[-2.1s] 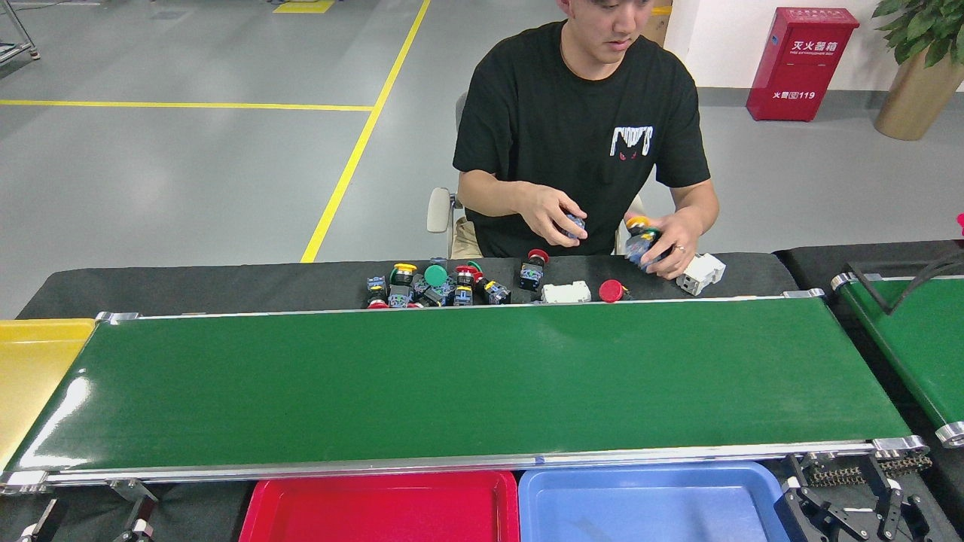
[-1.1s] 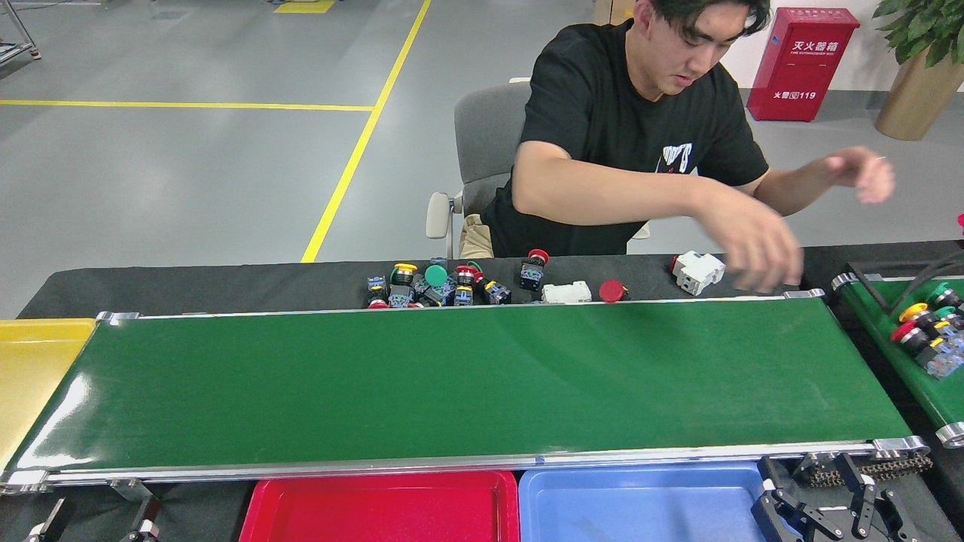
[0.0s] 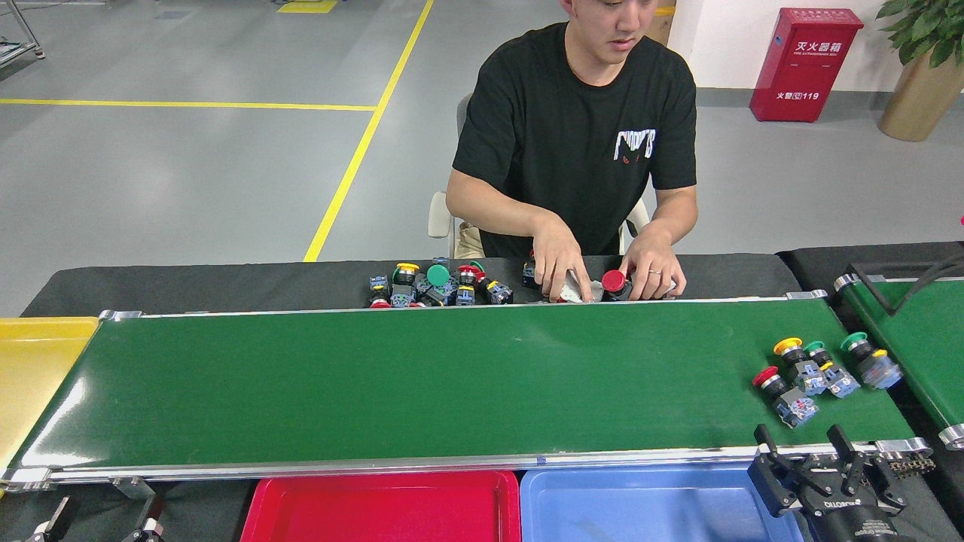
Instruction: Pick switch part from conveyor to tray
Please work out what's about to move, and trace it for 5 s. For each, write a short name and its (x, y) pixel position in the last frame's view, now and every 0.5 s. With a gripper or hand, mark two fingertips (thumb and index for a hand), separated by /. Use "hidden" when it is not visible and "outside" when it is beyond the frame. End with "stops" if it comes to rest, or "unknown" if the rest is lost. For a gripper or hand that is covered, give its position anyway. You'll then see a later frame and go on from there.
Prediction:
red push-button switch: (785, 396) (752, 396) (726, 393) (640, 400) (502, 443) hidden hidden hidden hidden hidden hidden
yellow push-button switch: (800, 367) (768, 367) (738, 364) (707, 357) (679, 362) (648, 362) (615, 362) (589, 363) (563, 364) (529, 365) (497, 366)
green push-button switch: (831, 369) (805, 370) (784, 372) (754, 371) (724, 372) (691, 373) (659, 374) (632, 374) (605, 372) (541, 400) (447, 473)
green push-button switch: (872, 360) (834, 366) (809, 367) (779, 366) (750, 368) (717, 368) (684, 368) (658, 370) (632, 372) (566, 397) hidden
red push-button switch: (615, 285) (770, 248) (896, 242) (938, 355) (873, 361) (812, 365) (780, 365) (755, 368) (730, 370) (697, 370) (665, 370)
white circuit breaker: (642, 282) (774, 245) (886, 228) (951, 317) (922, 331) (886, 347) (846, 358) (823, 362) (798, 364) (766, 365) (734, 364)
white circuit breaker: (575, 294) (582, 288) (584, 288) (592, 287) (708, 261) (910, 212) hidden (927, 317) (900, 337) (860, 353) (832, 359)
red push-button switch: (533, 273) (535, 272) (538, 271) (536, 272) (590, 255) (780, 254) (941, 335) (890, 347) (837, 359) (806, 359) (775, 358)
green push-button switch: (476, 277) (477, 277) (479, 277) (478, 277) (476, 277) (475, 277) (473, 276) (477, 277) (479, 277) (501, 277) (663, 235)
red push-button switch: (465, 286) (467, 286) (470, 286) (468, 286) (465, 286) (464, 286) (462, 286) (467, 286) (473, 286) (497, 284) (666, 236)
red push-button switch: (494, 291) (496, 291) (499, 291) (497, 291) (494, 291) (493, 291) (491, 291) (494, 290) (496, 288) (519, 286) (685, 246)
green push-button switch: (438, 282) (440, 281) (443, 280) (441, 281) (438, 282) (437, 282) (435, 282) (444, 278) (459, 270) (468, 264) (470, 265)
red push-button switch: (378, 294) (380, 293) (383, 292) (382, 293) (380, 294) (378, 294) (375, 294) (384, 293) (400, 292) (374, 294) (364, 295)
yellow push-button switch: (404, 285) (406, 284) (408, 283) (407, 284) (404, 285) (403, 285) (401, 285) (409, 284) (426, 283) (400, 285) (392, 286)
hand on the left: (577, 283)/(589, 300) (584, 279)/(597, 300) (587, 279)/(601, 299) (582, 267)/(581, 286) (617, 227)/(607, 249) (771, 219)/(804, 236) (755, 265)/(770, 256) (432, 243)/(398, 258) (448, 269)/(433, 294) (420, 283)/(399, 300) (405, 289)/(382, 303)
hand on the right: (621, 275)/(634, 298) (744, 237)/(780, 250) (865, 221)/(906, 230) (832, 290)/(848, 303) (688, 233)/(721, 259) (895, 219)/(936, 228) (805, 232)/(819, 257) (506, 225)/(514, 266) (456, 252)/(459, 286) (488, 258)/(485, 280) (645, 222)/(668, 232)
robot's right gripper: (831, 429)/(763, 429) (800, 405)/(736, 406) (745, 388)/(730, 390) (655, 366)/(649, 369) (449, 446)/(405, 511) (638, 454)/(579, 471) (720, 408)/(653, 408) (704, 400)/(640, 400) (658, 376)/(600, 379) (588, 368)/(579, 370) (448, 478)/(396, 537)

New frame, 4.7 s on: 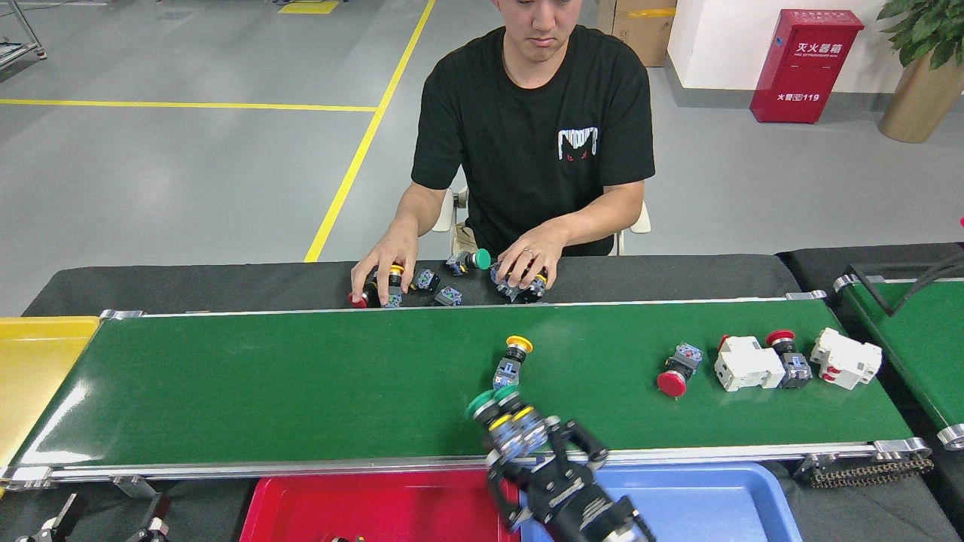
yellow push-button switch: (511, 366) (484, 366) (448, 367) (423, 366) (401, 380) (403, 453) (411, 508) (429, 507) stops
green push-button switch: (497, 425) (400, 519) (382, 531) (386, 528) stops
red push-button switch: (679, 370) (652, 370) (616, 369) (590, 370) (559, 379) (509, 430) (464, 489) (448, 534) stops
white circuit breaker: (749, 364) (721, 364) (685, 362) (659, 364) (631, 365) (600, 366) (571, 368) (545, 369) (518, 369) (493, 369) (465, 369)
white circuit breaker: (846, 358) (819, 360) (782, 356) (757, 358) (731, 360) (701, 362) (672, 363) (646, 364) (621, 364) (597, 363) (575, 357)
red push-button switch: (789, 358) (761, 358) (726, 356) (700, 358) (672, 360) (642, 362) (613, 363) (586, 364) (560, 364) (536, 364) (509, 364)
green push-button switch: (512, 277) (806, 196) (908, 278) (908, 313) (879, 333) (812, 349) (755, 362) (730, 363) (704, 363) (680, 364) (654, 361)
red push-button switch: (509, 283) (814, 192) (914, 274) (923, 303) (910, 317) (863, 338) (822, 355) (797, 357) (771, 357) (748, 358) (721, 357)
red push-button switch: (529, 285) (834, 210) (941, 285) (945, 313) (929, 349) (889, 362) (856, 375) (838, 382) (812, 383) (788, 384) (759, 383)
green push-button switch: (468, 262) (472, 269) (466, 269) (469, 268) (516, 265) (763, 249) (952, 262) (942, 330) (886, 347) (822, 358) (796, 357)
green push-button switch: (426, 280) (425, 280) (419, 281) (425, 278) (426, 267) hidden hidden (949, 304) (926, 312) (883, 327) (837, 336)
green push-button switch: (447, 297) (447, 297) (440, 298) (445, 297) (449, 297) (449, 297) (449, 297) (450, 297) (450, 297) hidden (587, 247)
yellow push-button switch: (392, 286) (392, 286) (384, 287) (389, 288) (386, 286) (380, 285) (375, 284) (391, 279) (438, 275) (452, 257) (430, 240)
hand on the left: (405, 289)/(383, 303) (404, 289)/(381, 303) (397, 290)/(367, 300) (402, 297)/(372, 303) (399, 293)/(371, 302) (393, 292)/(365, 301) (389, 290)/(360, 300) (406, 282)/(380, 298) (450, 268)/(437, 298) (449, 247)/(465, 274) (420, 233)/(450, 250)
hand on the right: (499, 260)/(500, 277) (784, 186)/(828, 190) (909, 254)/(945, 257) (607, 201)/(617, 224) (501, 246)/(492, 277) (752, 247)/(759, 250) (946, 248)/(962, 232) (773, 267)/(786, 263) (521, 290)/(532, 303) (506, 278)/(516, 300) (576, 238)/(590, 260)
robot's left gripper: (88, 499)/(164, 500) (167, 460)/(235, 471) (389, 374)/(446, 404) (389, 377)/(441, 397) (407, 369)/(408, 369) (400, 491)/(442, 538) (248, 484)/(311, 505) (166, 493)/(237, 499) (340, 405)/(395, 442) (407, 372)/(451, 408) (405, 365)/(449, 398)
robot's right gripper: (531, 413)/(487, 438) (533, 431)/(476, 468) (698, 452)/(627, 446) (598, 392)/(536, 391) (564, 365)/(545, 365) (542, 358)/(536, 358) (504, 454)/(443, 497) (652, 436)/(582, 436) (650, 387)/(585, 390) (618, 379)/(558, 388) (611, 350)/(554, 357)

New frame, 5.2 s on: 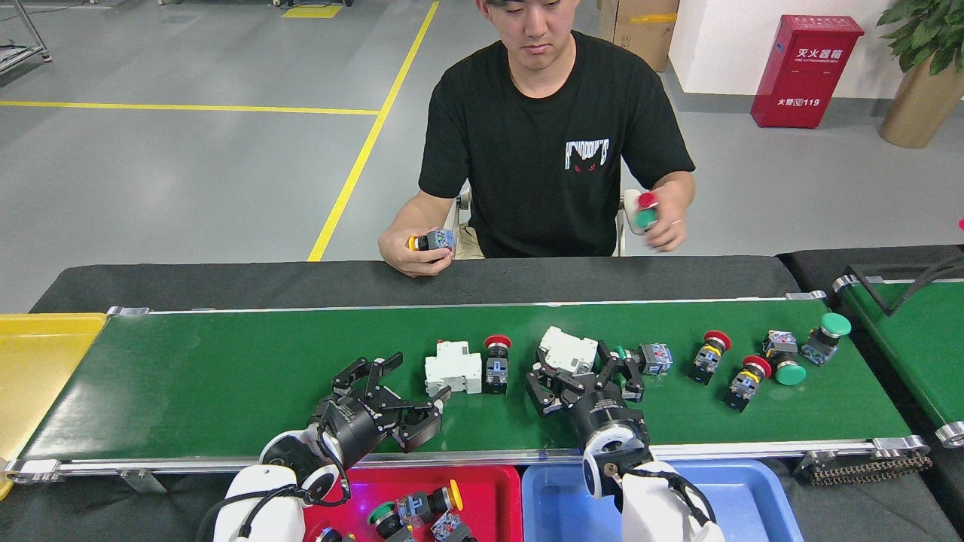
white circuit breaker: (453, 369) (422, 360) (403, 342) (450, 428) (589, 487) (583, 516) (587, 516) (587, 515) (586, 515) stops
white circuit breaker: (568, 354) (539, 349) (634, 354) (738, 506) (741, 523) (745, 524) (749, 526) (749, 527) (747, 526) stops
red push-button switch: (497, 364) (464, 364) (436, 366) (409, 368) (377, 370) (351, 370) (327, 370) (296, 369) (270, 368) (244, 372) (260, 425)
green push-button switch: (643, 360) (612, 356) (578, 354) (552, 357) (520, 358) (496, 359) (472, 359) (441, 358) (413, 359) (380, 360) (350, 362)
red push-button switch: (709, 357) (678, 357) (644, 354) (616, 358) (585, 360) (561, 362) (536, 362) (506, 361) (478, 361) (444, 362) (413, 364)
red push-button switch: (747, 382) (714, 381) (680, 379) (651, 385) (618, 386) (594, 388) (567, 388) (535, 384) (505, 378) (471, 378) (439, 380)
green push-button switch: (785, 357) (752, 357) (718, 354) (692, 358) (660, 359) (638, 362) (614, 364) (583, 363) (557, 362) (500, 409) (426, 511)
green push-button switch: (825, 339) (794, 337) (759, 336) (733, 339) (702, 340) (680, 342) (656, 345) (625, 345) (597, 341) (565, 340) (534, 341)
red push-button switch: (646, 203) (943, 276) (866, 337) (797, 328) (767, 327) (748, 332) (727, 334) (698, 334) (672, 334) (639, 333) (611, 334)
green push-button switch: (646, 220) hidden (940, 351) (844, 360) (793, 360) (772, 365) (750, 368) (720, 369) (692, 368) (658, 366) (628, 367)
red push-button switch: hidden hidden (955, 233) (949, 311) (915, 323) (877, 359) (841, 387) (798, 390) (770, 390) (734, 386) (703, 387)
yellow push-button switch: (431, 241) (427, 244) (916, 223) hidden (944, 317) (914, 338) (870, 365) (831, 380) (803, 382) (768, 378) (737, 378)
hand on the left: (422, 233)/(450, 251) (419, 235)/(445, 254) (916, 236)/(946, 224) (800, 182)/(829, 164) (456, 244)/(462, 257) (405, 240)/(394, 255) (388, 240)/(371, 252) (391, 247)/(372, 257) (406, 248)/(385, 258) (427, 249)/(406, 259) (425, 251)/(404, 260)
hand on the right: (640, 215)/(648, 236) (932, 300)/(946, 291) outside (605, 238)/(608, 253) (562, 250)/(570, 255) (551, 231)/(561, 245) (554, 213)/(568, 226) (558, 218)/(575, 230) (575, 225)/(592, 235) (600, 240)/(620, 247) (600, 247)/(619, 253)
robot's left gripper: (405, 363)/(448, 394) (412, 367)/(422, 372) (390, 357)/(394, 358) (439, 443)/(443, 447) (549, 474)/(588, 532) (441, 441)/(497, 485) (134, 505)/(203, 513) (191, 394)/(246, 415) (219, 367)/(268, 381) (238, 370)/(252, 372) (272, 390)/(276, 392)
robot's right gripper: (595, 343)/(540, 350) (538, 334)/(534, 335) (640, 344)/(632, 347) (756, 446)/(702, 467) (830, 448)/(760, 443) (802, 448)/(734, 445) (660, 389)/(598, 397) (618, 363)/(560, 369) (565, 356)/(563, 356) (509, 401)/(497, 407) (508, 427)/(452, 469)

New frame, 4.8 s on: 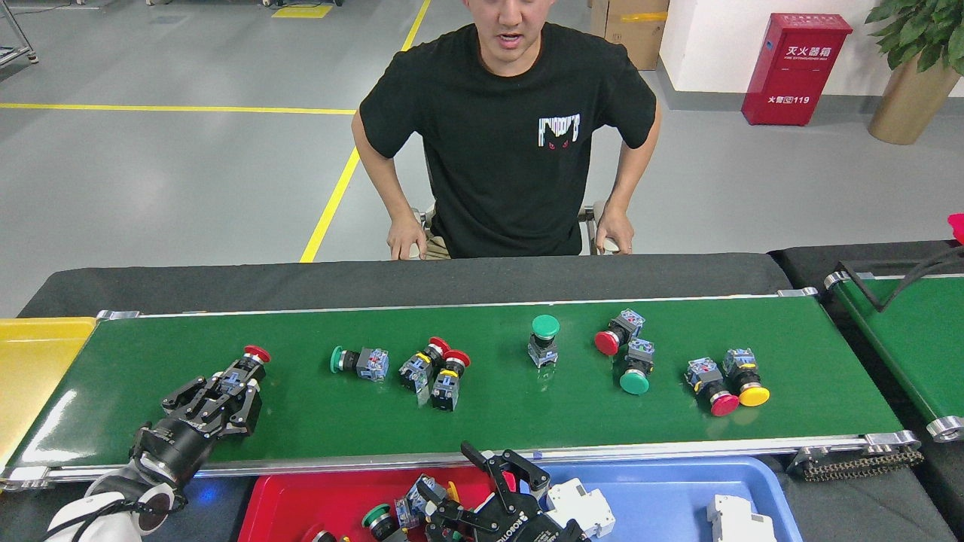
red push-button switch: (319, 539) hidden (325, 540) (327, 540) (327, 540) (330, 540) (331, 539) (331, 539) hidden (352, 521) (352, 520)
red push-button switch: (241, 375) (295, 516) hidden hidden hidden hidden hidden hidden hidden hidden hidden
green push-button switch: (360, 361) (331, 364) (301, 366) (275, 366) (244, 366) (216, 364) (192, 363) (161, 364) (129, 365) (97, 368) (60, 374)
red push-button switch: (423, 363) (395, 366) (364, 367) (338, 367) (308, 367) (278, 367) (261, 361) (245, 360) (270, 419) (302, 488) (308, 511)
red push-button switch: (449, 379) (420, 382) (391, 384) (362, 385) (330, 385) (299, 383) (273, 375) (264, 367) (287, 431) (325, 502) hidden
green push-button switch: (422, 501) (435, 528) (435, 530) (438, 530) (438, 529) (440, 528) (440, 525) (440, 525) (438, 527) hidden hidden
green push-button switch: (544, 340) (517, 343) (487, 345) (461, 345) (429, 345) (400, 345) (374, 345) (343, 345) (311, 347) (279, 349) (242, 353)
red push-button switch: (619, 333) (595, 336) (567, 336) (542, 337) (514, 337) (484, 337) (460, 336) (430, 337) (400, 338) (370, 340) (337, 342)
green push-button switch: (637, 366) (610, 369) (581, 370) (554, 372) (523, 372) (492, 372) (466, 371) (435, 372) (403, 373) (372, 376) (335, 378)
red push-button switch: (712, 385) (685, 390) (656, 391) (628, 393) (597, 394) (582, 372) (571, 350) (554, 338) (401, 475) (340, 530) hidden
yellow push-button switch: (746, 376) (721, 381) (692, 382) (664, 384) (634, 373) (609, 365) (600, 337) (574, 327) (547, 327) (518, 328) (485, 330)
hand on the left: (425, 251)/(404, 260) outside outside outside (512, 114)/(532, 111) outside outside outside outside outside outside
robot's left gripper: (255, 369)/(258, 370) (281, 501)/outside (210, 497)/(269, 522) (153, 470)/(220, 485) (262, 398)/(317, 421) (255, 388)/(309, 405) (227, 363)/(282, 369) (253, 357)/(276, 360) (282, 395)/(287, 398) (296, 464)/(346, 507) (147, 474)/(214, 486)
robot's right gripper: (479, 445)/(423, 494) (695, 411)/(630, 419) (746, 431)/(678, 431) (678, 424)/(614, 432) (643, 397)/(582, 405) (642, 371)/(583, 377) (603, 347)/(581, 351) (576, 344)/(574, 344) (503, 419)/(447, 460) (540, 408)/(484, 444) (809, 447)/(736, 439)

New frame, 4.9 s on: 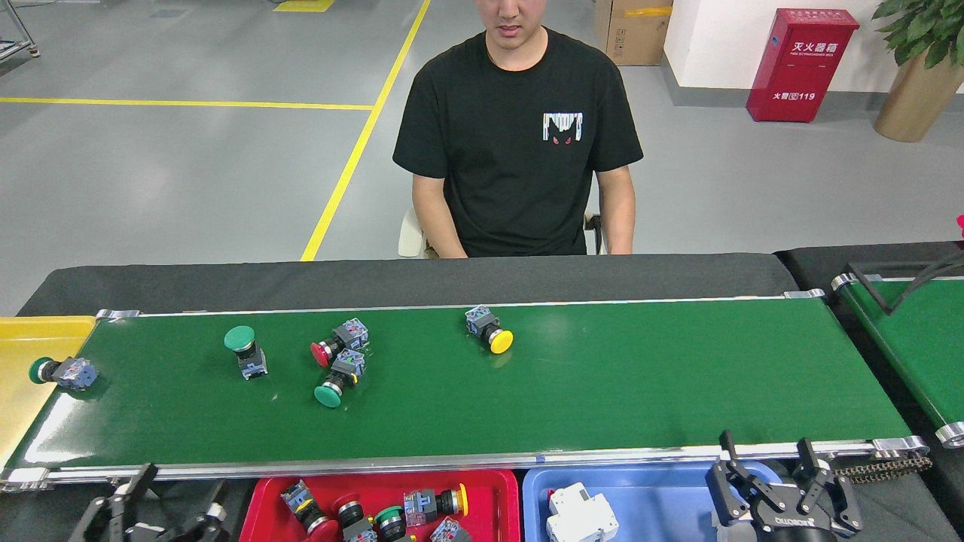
green push-button switch: (63, 372) (30, 392) (11, 405) (10, 405) (13, 403) (15, 401) (17, 399) (18, 397) (14, 400) stops
green push-button switch: (246, 352) (210, 355) (177, 357) (161, 358) (211, 406) (302, 498) (332, 507) (335, 484) stops
red push-button switch: (340, 342) (307, 345) (275, 347) (248, 348) (223, 348) (199, 349) (172, 349) (144, 349) (113, 352) (76, 357) (53, 358)
green push-button switch: (339, 378) (305, 381) (272, 383) (245, 385) (221, 387) (193, 389) (164, 390) (134, 390) (102, 392) (87, 391) (172, 445)
yellow push-button switch: (488, 330) (457, 331) (426, 332) (398, 333) (373, 334) (347, 335) (320, 336) (292, 336) (260, 339) (225, 342) (198, 342)
robot's left gripper: (169, 467)/(234, 484) (122, 446)/(191, 451) (152, 370)/(212, 372) (171, 354)/(175, 354) (233, 376)/(234, 377) (307, 478)/(356, 524) (249, 469)/(305, 505) (64, 487)/(135, 490) (68, 402)/(132, 401) (91, 382)/(97, 381) (183, 391)/(184, 391)
robot's right gripper: (797, 440)/(726, 434) (823, 454)/(750, 445) (822, 453)/(749, 445) (815, 452)/(742, 445) (814, 452)/(741, 445) (798, 454)/(727, 452) (798, 457)/(728, 457) (790, 462)/(720, 463) (788, 462)/(718, 463) stops

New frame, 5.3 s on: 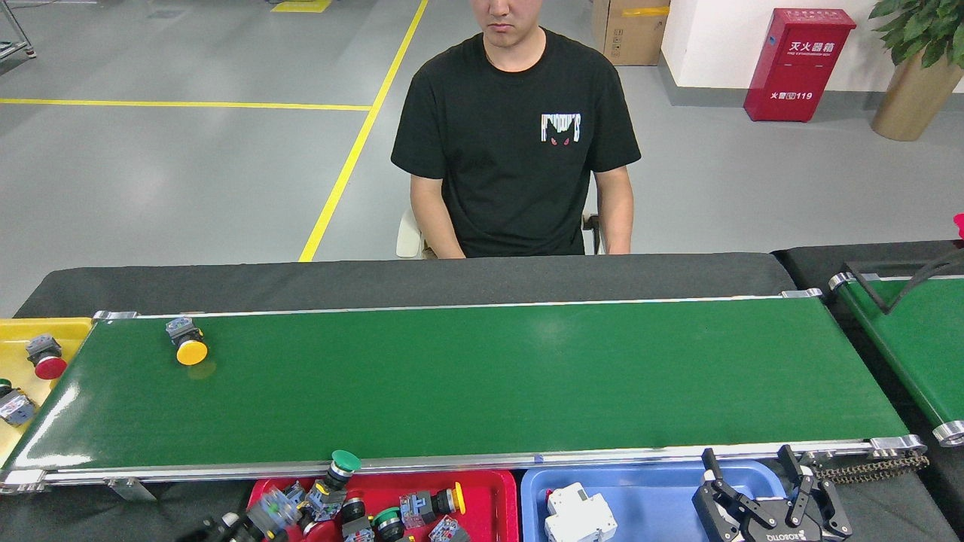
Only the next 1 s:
green push-button switch: (264, 518) (368, 535) hidden
yellow push-button switch: (187, 340) (157, 342) (132, 340)
robot's left gripper: (276, 517)/(286, 530) (290, 513)/outside (55, 537)/(134, 532)

